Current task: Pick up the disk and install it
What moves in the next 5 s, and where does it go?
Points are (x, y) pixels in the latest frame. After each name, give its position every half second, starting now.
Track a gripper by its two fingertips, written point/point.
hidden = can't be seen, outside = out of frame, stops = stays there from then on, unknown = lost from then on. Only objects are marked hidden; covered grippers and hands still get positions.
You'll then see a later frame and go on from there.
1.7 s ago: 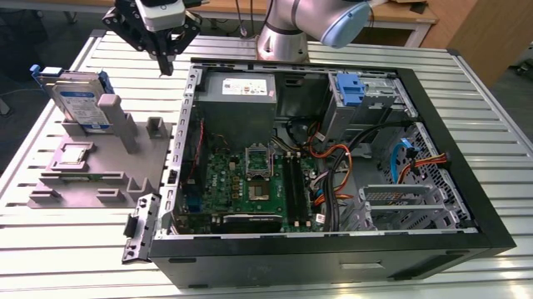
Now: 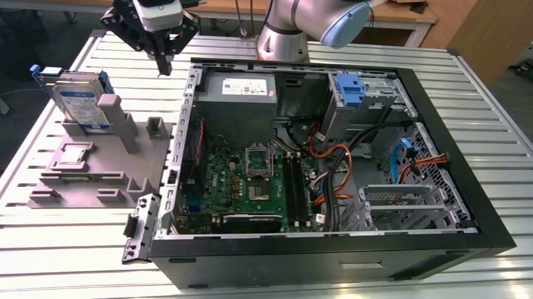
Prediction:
gripper: (166, 75)/(166, 75) (166, 75)/(166, 75) (165, 75)/(165, 75) (164, 75)/(164, 75) (163, 75)/(163, 75) (163, 75)/(163, 75) (162, 75)/(162, 75) (159, 75)/(159, 75) (156, 74)/(156, 74) (155, 73)/(154, 73) (152, 73)/(152, 73)

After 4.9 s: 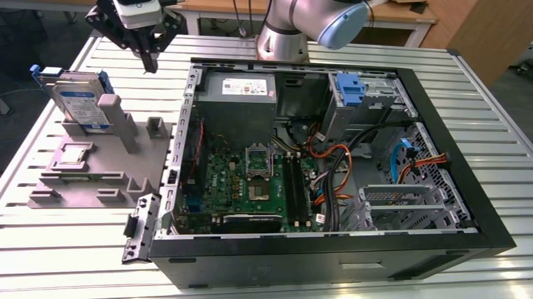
gripper: (152, 73)/(152, 73) (150, 73)/(150, 73) (150, 73)/(149, 73) (149, 73)/(149, 73) (147, 73)/(147, 73) (145, 73)/(145, 73) (144, 73)/(144, 73) (143, 73)/(143, 73) (142, 73)/(142, 73) stops

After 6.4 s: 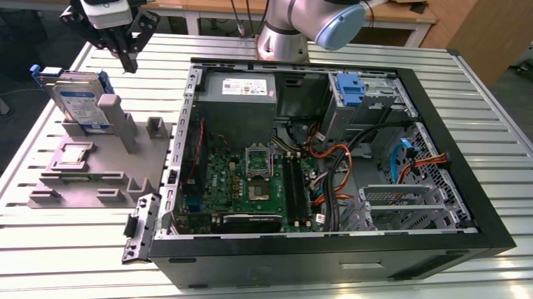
gripper: (132, 73)/(132, 73) (132, 73)/(132, 73) (130, 73)/(130, 73) (128, 72)/(128, 72) (121, 71)/(121, 71) (114, 71)/(114, 71) (110, 71)/(109, 71) stops

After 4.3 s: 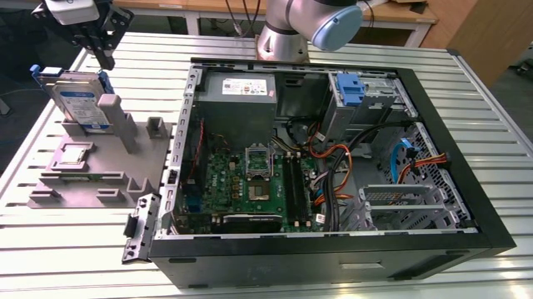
gripper: (109, 71)/(109, 71) (109, 71)/(109, 71) (106, 70)/(106, 70) (97, 69)/(97, 69) (87, 68)/(87, 68) (75, 67)/(75, 67) (66, 67)/(66, 67) (58, 66)/(58, 66) (49, 66)/(49, 66) (45, 66)/(45, 66) (45, 66)/(45, 66)

